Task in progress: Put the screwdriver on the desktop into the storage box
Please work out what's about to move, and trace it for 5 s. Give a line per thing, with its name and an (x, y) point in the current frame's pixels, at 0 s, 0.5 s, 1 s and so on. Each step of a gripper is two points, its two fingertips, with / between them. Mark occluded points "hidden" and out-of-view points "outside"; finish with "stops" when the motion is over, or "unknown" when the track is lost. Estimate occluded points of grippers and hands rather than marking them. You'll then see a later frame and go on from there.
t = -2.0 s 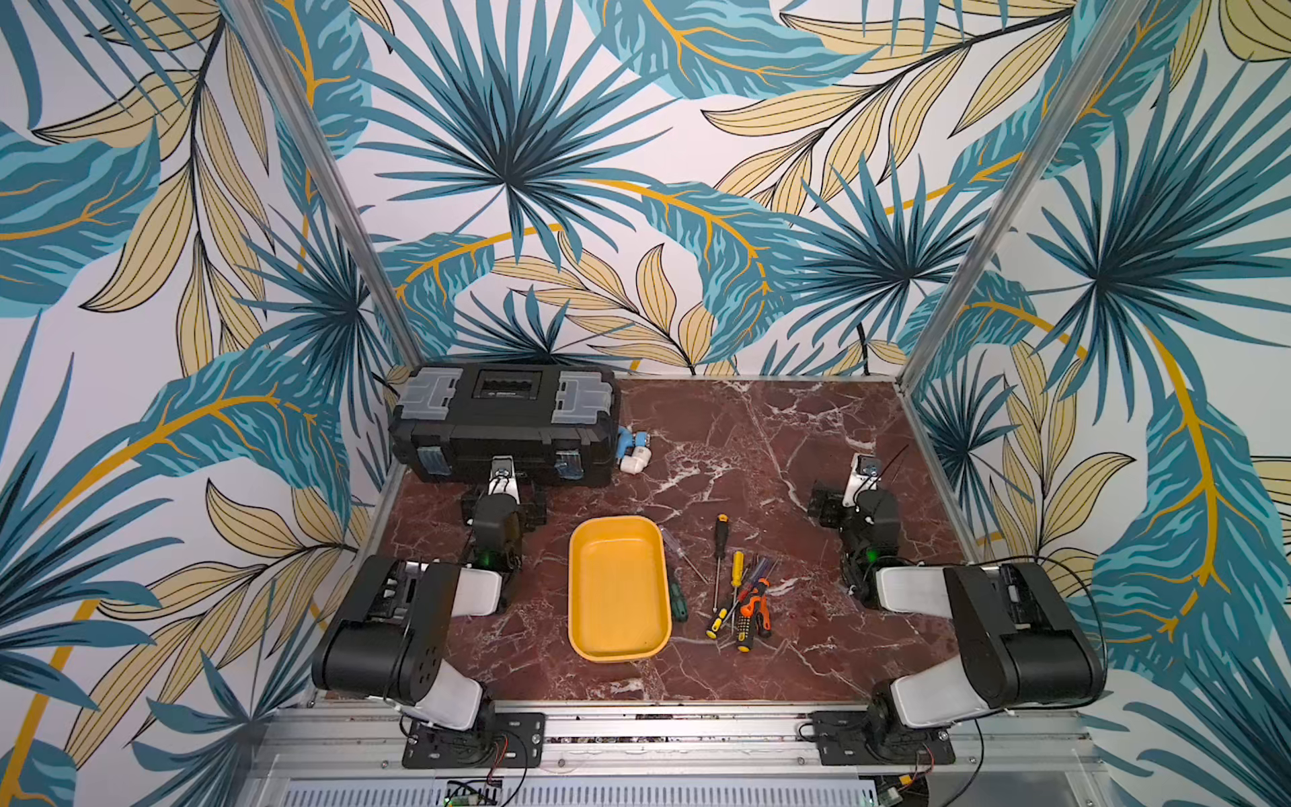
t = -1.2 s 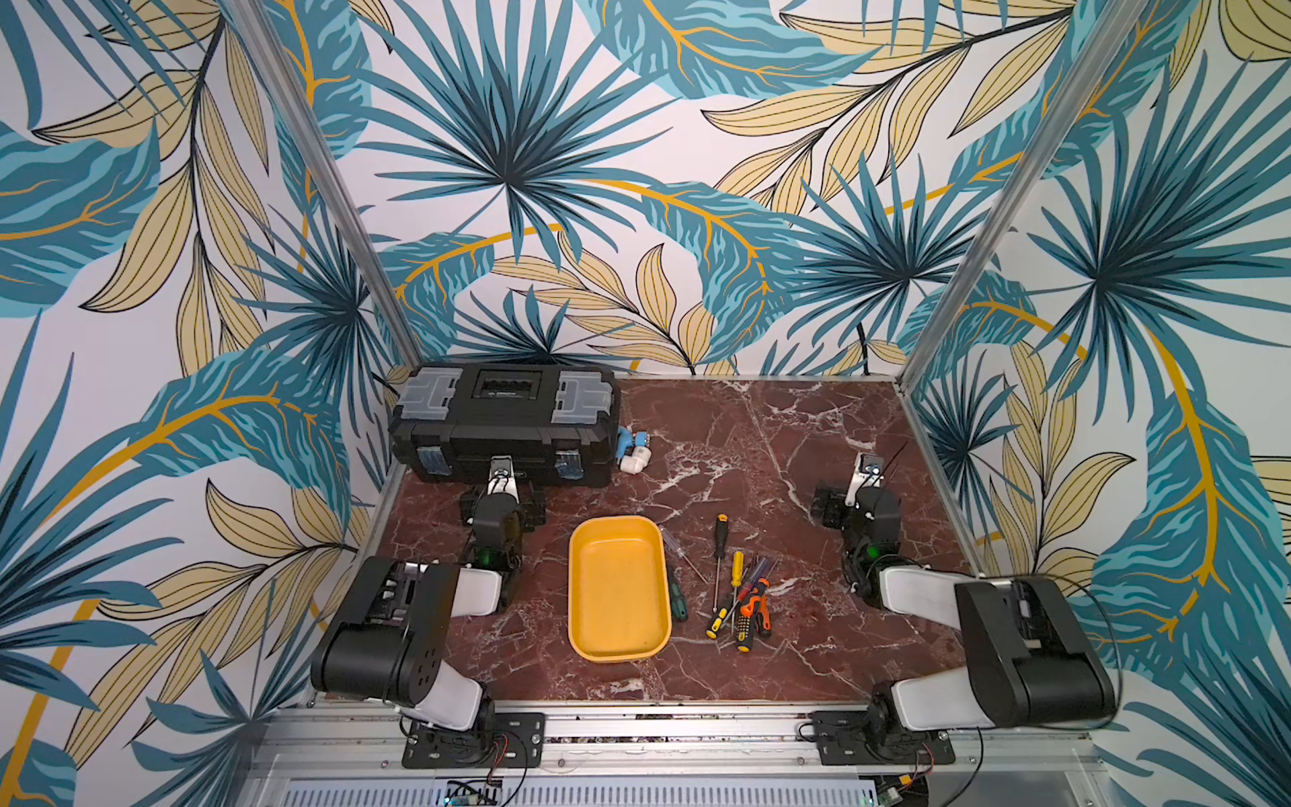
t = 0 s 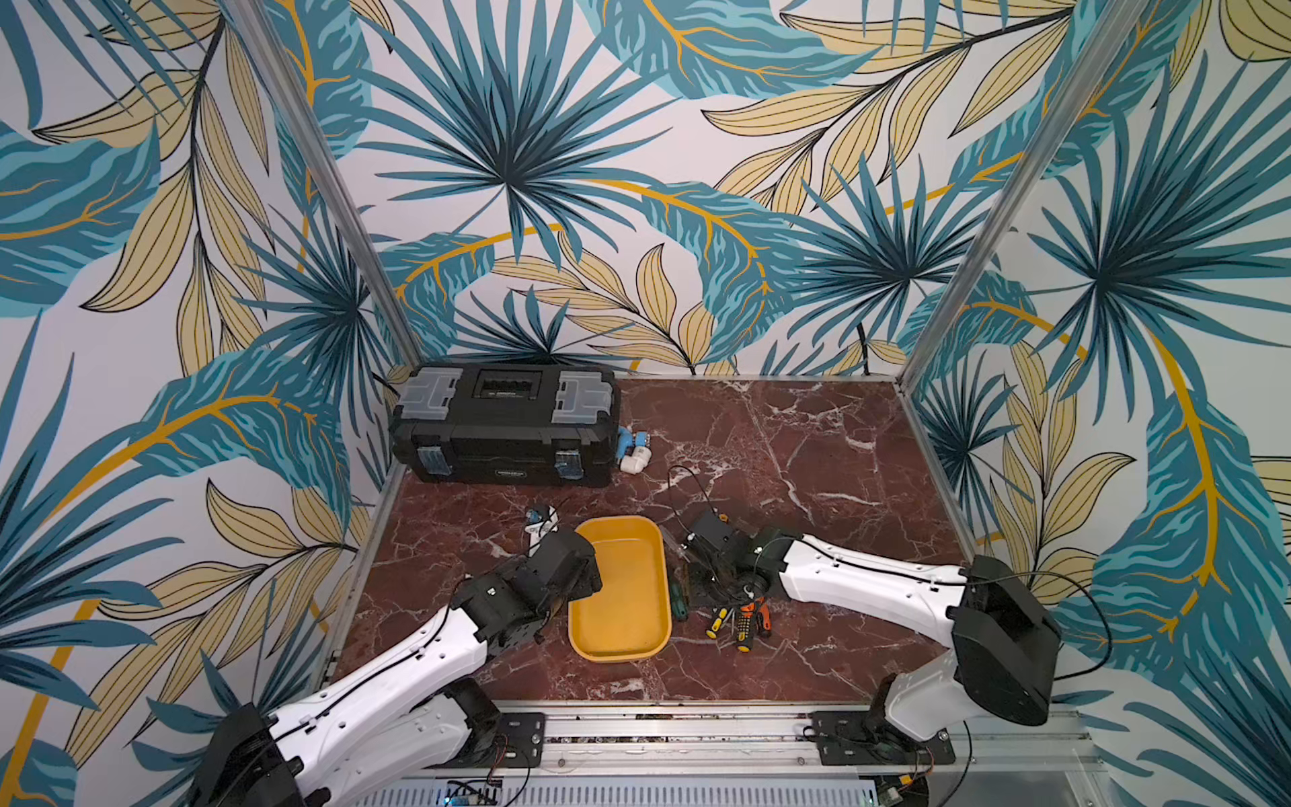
green-handled screwdriver: (674, 585) (672, 585) (671, 577) (667, 546) (653, 515) (652, 501) (657, 499) (643, 503) (626, 516) (629, 533) (631, 551)
left gripper: (593, 563)/(589, 591) (599, 559)/(595, 587) (603, 559)/(599, 587) (609, 548)/(606, 577) (638, 495)/(640, 524) (660, 473)/(661, 495) (667, 475)/(661, 489) (648, 482)/(644, 493) (625, 497)/(623, 508) (623, 501)/(623, 514) (621, 504)/(623, 521)
right gripper: (682, 573)/(696, 593) (668, 591)/(686, 603) (667, 584)/(681, 592) (663, 557)/(674, 568) (649, 530)/(655, 543) (645, 516)/(650, 533) (655, 513)/(658, 534) (654, 517)/(658, 544) (632, 528)/(642, 556) (634, 525)/(644, 549) (635, 523)/(645, 543)

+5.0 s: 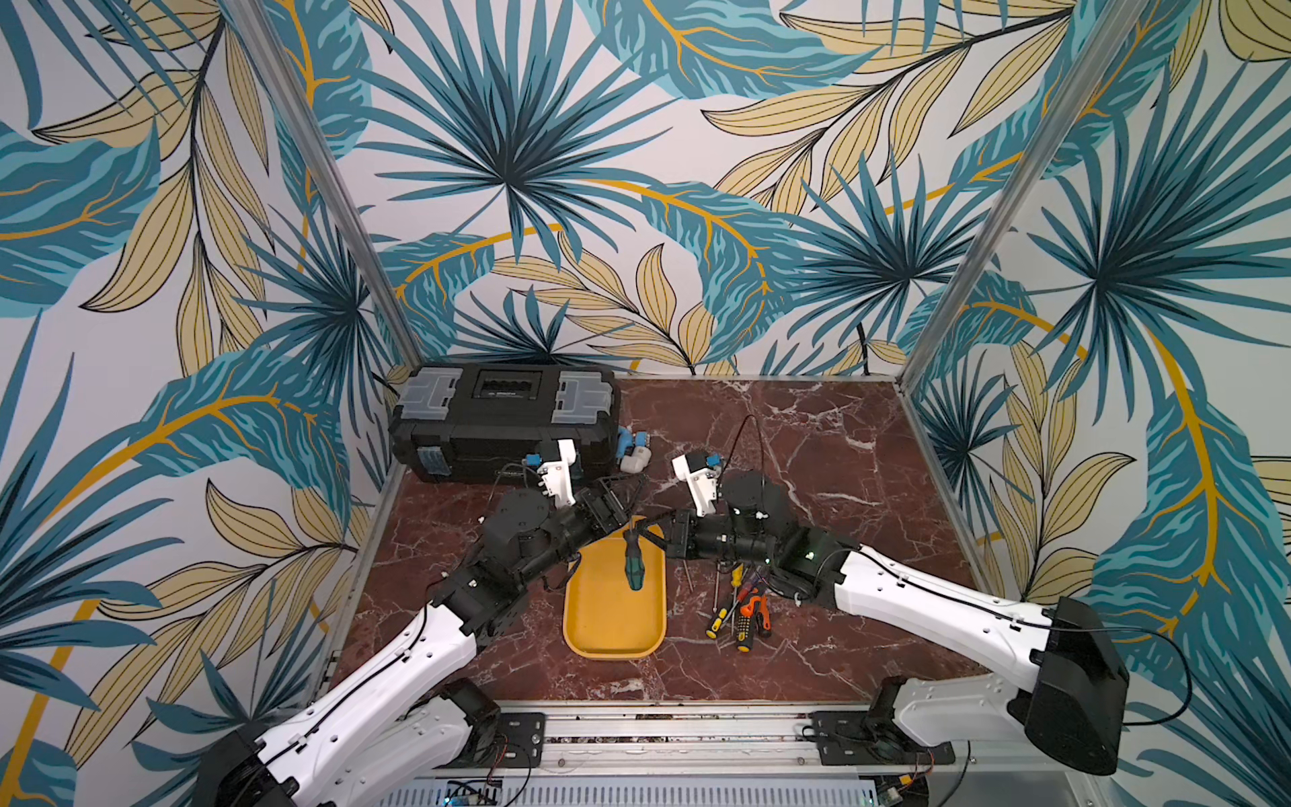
green-handled screwdriver: (631, 551) (605, 579) (621, 585) stops
clear-handled screwdriver: (690, 559) (690, 559) (690, 559) (690, 559) (690, 559) (690, 559) (690, 559) (693, 545) (704, 504) (682, 488) (664, 490)
left gripper: (621, 504)/(623, 521) (603, 516)/(607, 541) (589, 539)/(587, 567) (615, 563)/(610, 586) (640, 537)/(636, 560) (641, 540)/(637, 565) (627, 528)/(626, 558) (630, 509)/(629, 535) (650, 486)/(645, 510) (672, 474)/(662, 498) (684, 476)/(676, 506)
right gripper: (635, 523)/(645, 543) (664, 527)/(670, 547) (668, 541)/(676, 563) (668, 546)/(678, 570) (679, 540)/(688, 564) (692, 532)/(705, 552) (680, 545)/(696, 559) (683, 547)/(697, 556) (700, 516)/(706, 529) (676, 502)/(680, 512) (660, 514)/(664, 527)

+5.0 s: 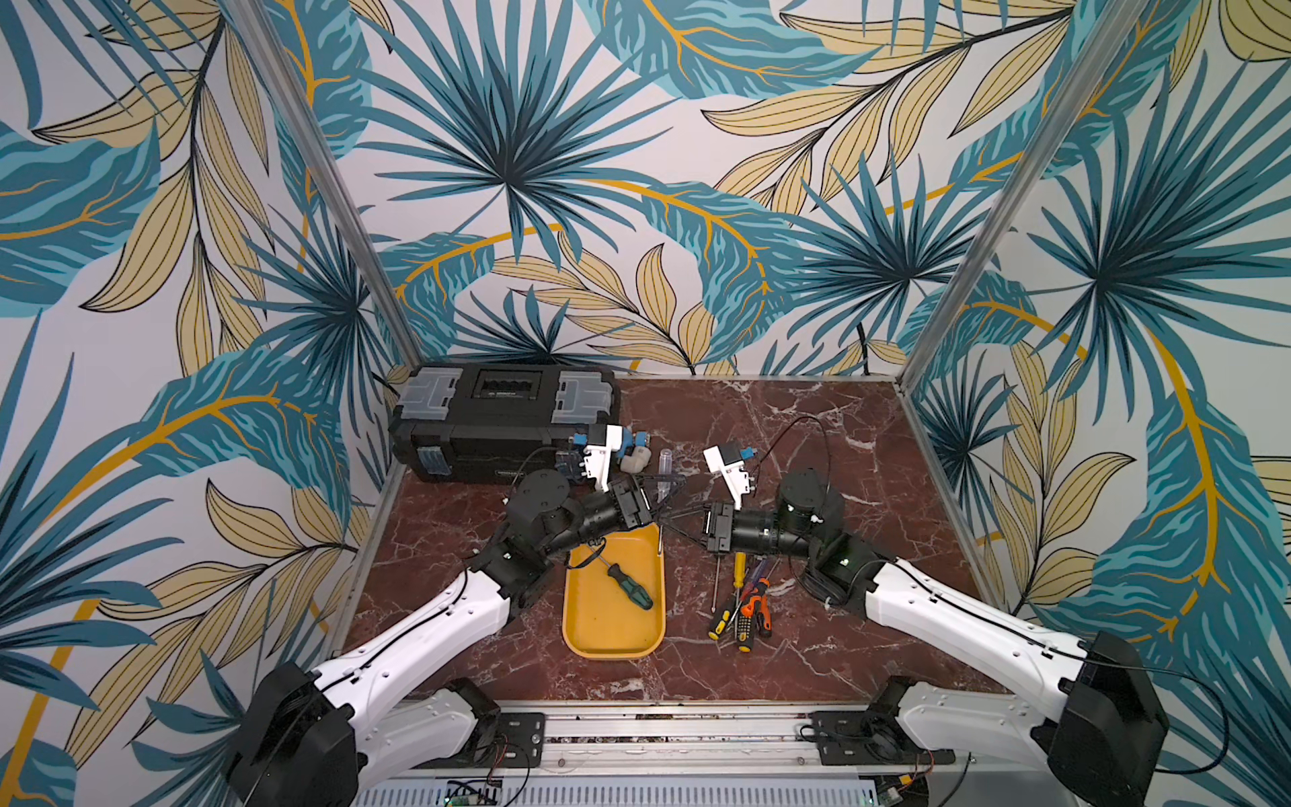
clear-handled screwdriver: (664, 490) (656, 502) (627, 510) (623, 508) (636, 505) (636, 509) (610, 566) (598, 585) (593, 598) stops
left gripper: (684, 476)/(676, 506) (672, 478)/(664, 500) (633, 494)/(627, 510) (629, 490)/(623, 506) (644, 498)/(638, 512) (643, 505)/(637, 519) (616, 549)/(608, 563) (614, 564)/(601, 575) (634, 556)/(616, 573) (650, 550)/(627, 570) (648, 551)/(626, 571)
right gripper: (660, 514)/(664, 527) (654, 523)/(658, 535) (633, 549)/(650, 573) (627, 547)/(645, 571) (638, 548)/(650, 570) (644, 548)/(656, 569) (676, 557)/(684, 581) stops

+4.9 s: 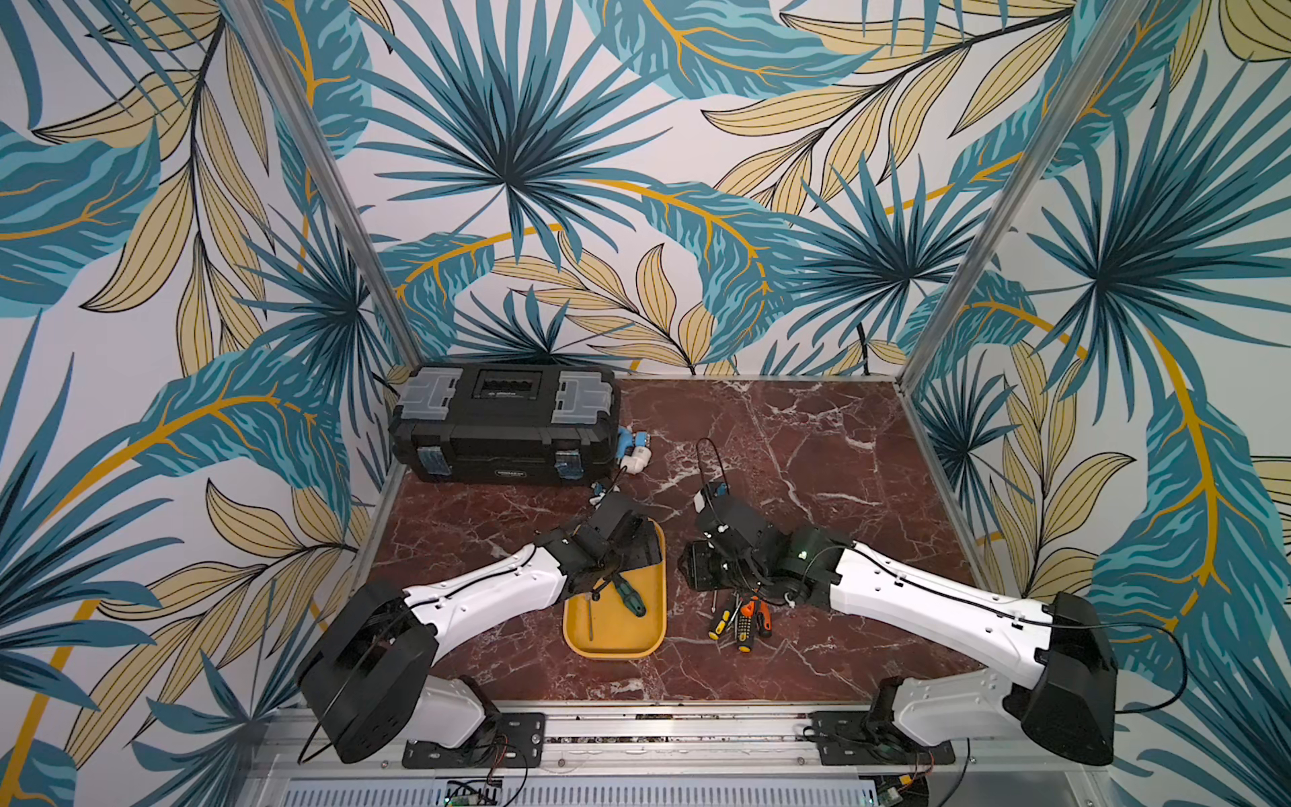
green-handled screwdriver: (623, 583) (623, 583) (633, 585) (640, 588) (638, 589) (635, 589) (641, 589) stops
long black screwdriver with orange cap: (718, 557) (718, 557) (718, 557) (718, 557) (718, 557) (718, 557) (715, 525) (717, 498) (720, 493) (724, 506) (727, 513)
left gripper: (650, 549)/(627, 569) (645, 559)/(623, 577) (650, 561)/(629, 579) (655, 564)/(635, 582) (660, 567)/(639, 584) (656, 555)/(642, 575) (679, 529)/(672, 550) (704, 532)/(698, 550) (713, 535)/(706, 552) (706, 555)/(692, 583) (711, 563)/(697, 589)
right gripper: (682, 557)/(690, 583) (696, 549)/(704, 575) (708, 539)/(721, 559) (715, 533)/(733, 549) (713, 537)/(732, 548) (712, 539)/(729, 546) (711, 512)/(721, 522) (715, 487)/(720, 500) (717, 481)/(721, 495) (728, 486)/(732, 500) (730, 496)/(735, 510)

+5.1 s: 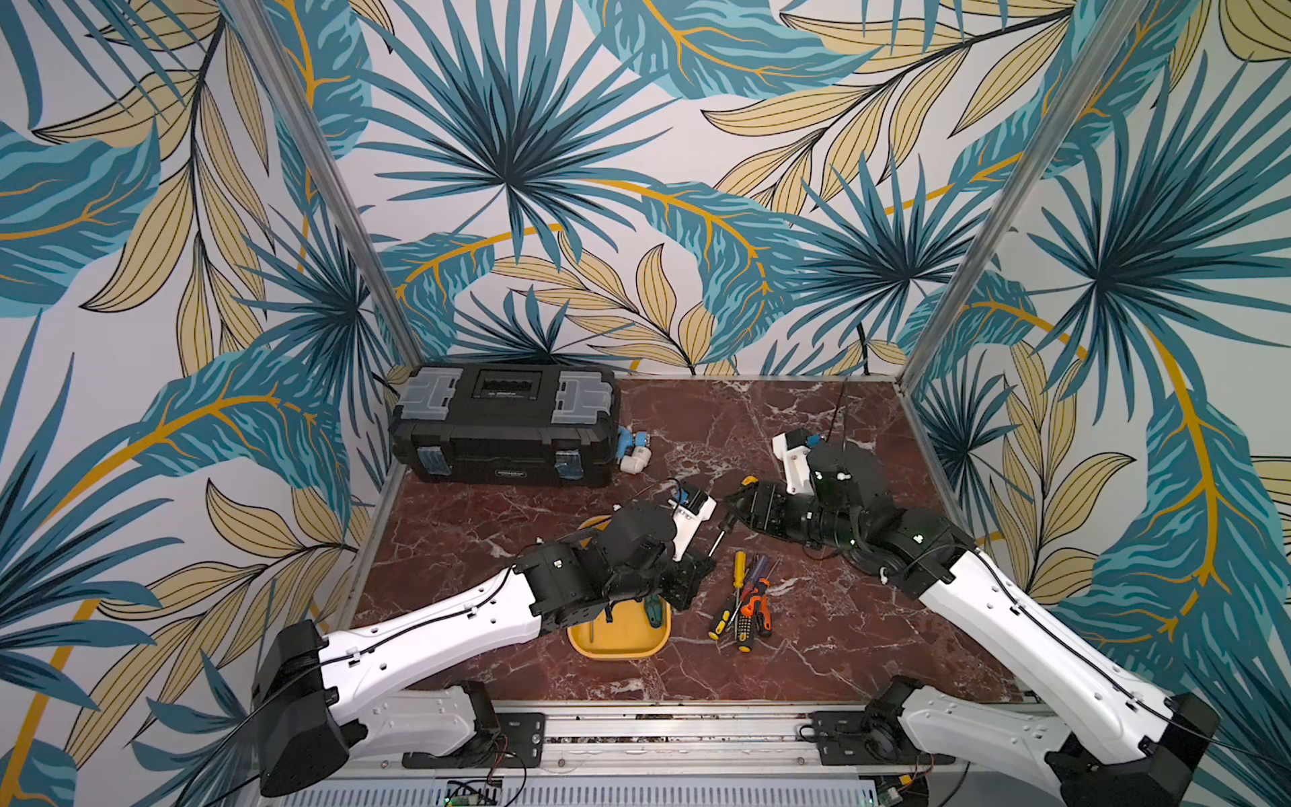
long black screwdriver with orange cap: (728, 514) (722, 533) (718, 547) (681, 541) (644, 545) (619, 557) (608, 571) (601, 579) stops
yellow-handled screwdriver: (736, 579) (736, 579) (736, 579) (736, 579) (736, 579) (733, 577) (725, 573) (714, 567) (704, 563) stops
orange-and-black screwdriver: (752, 601) (752, 601) (752, 601) (752, 601) (752, 601) (747, 599) (734, 595) (721, 585) (712, 573) stops
blue-handled screwdriver: (752, 579) (752, 579) (752, 579) (752, 579) (752, 579) (749, 579) (741, 579) (731, 573) (720, 565) stops
left gripper: (712, 565)/(698, 591) (738, 573)/(716, 603) (734, 569)/(720, 587) (690, 559)/(678, 574) (653, 558)/(640, 570) (634, 559)/(620, 572) (637, 555)/(622, 576) (637, 552)/(623, 576) (639, 550)/(625, 574) (644, 545)/(631, 571) (648, 538)/(636, 567)
right gripper: (730, 498)/(736, 512) (722, 504)/(728, 521) (712, 508)/(720, 531) (715, 513)/(724, 535) (731, 537)/(741, 560) (745, 567)/(757, 589) (742, 587)/(758, 603) (739, 593)/(758, 605) (737, 591)/(757, 601) (740, 601)/(758, 613) (740, 610)/(756, 621)

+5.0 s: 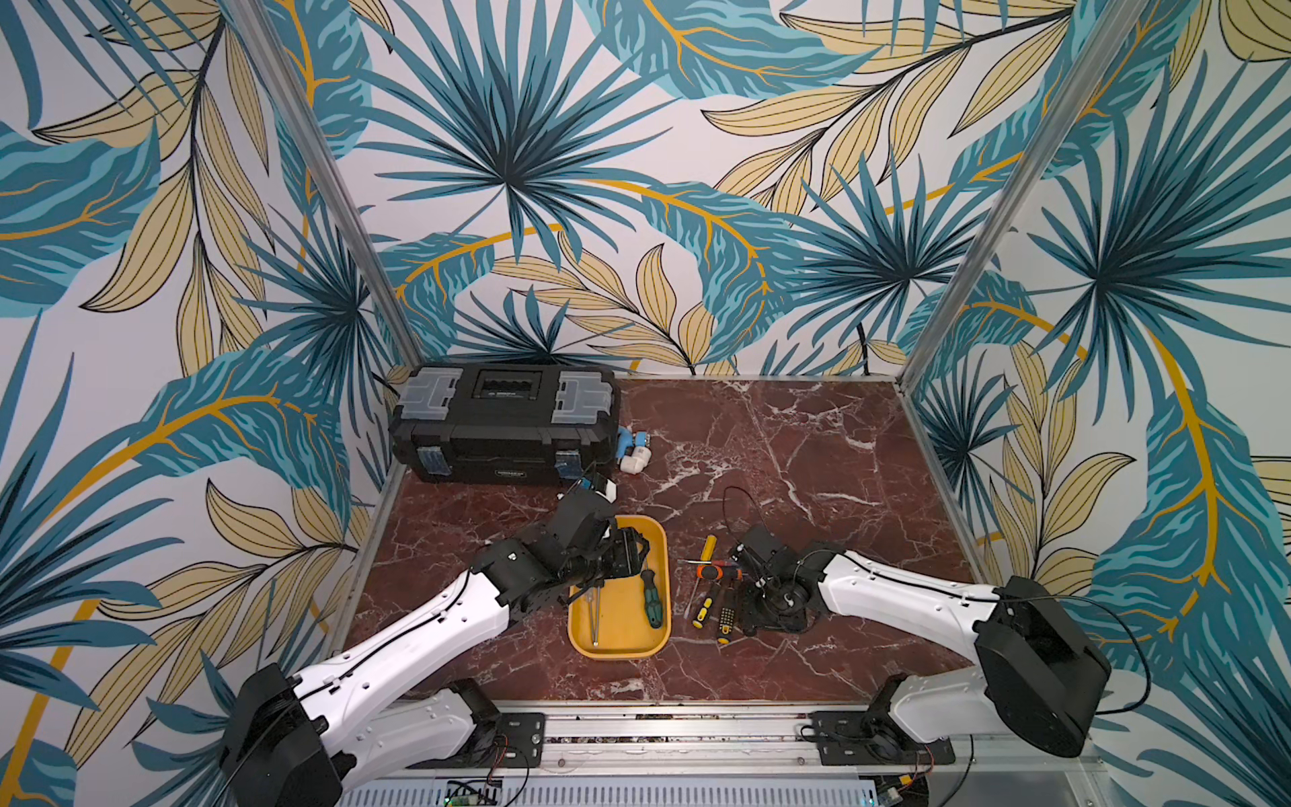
small orange screwdriver: (748, 609) (748, 609) hidden (752, 506) (727, 500) (691, 495) (678, 504) (670, 516) stops
left gripper: (648, 539)/(635, 567) (653, 533)/(640, 563) (656, 534)/(642, 563) (677, 525)/(663, 551) (701, 514)/(687, 537) (707, 510)/(693, 531) (696, 508)/(686, 527) (682, 516)/(674, 535) stops
right gripper: (740, 609)/(756, 621) (747, 608)/(760, 617) (766, 592)/(778, 602) (757, 560)/(766, 573) (720, 536)/(724, 549) (689, 534)/(690, 547) (680, 539)/(680, 555) (668, 559)/(672, 577) (670, 553)/(674, 577) stops

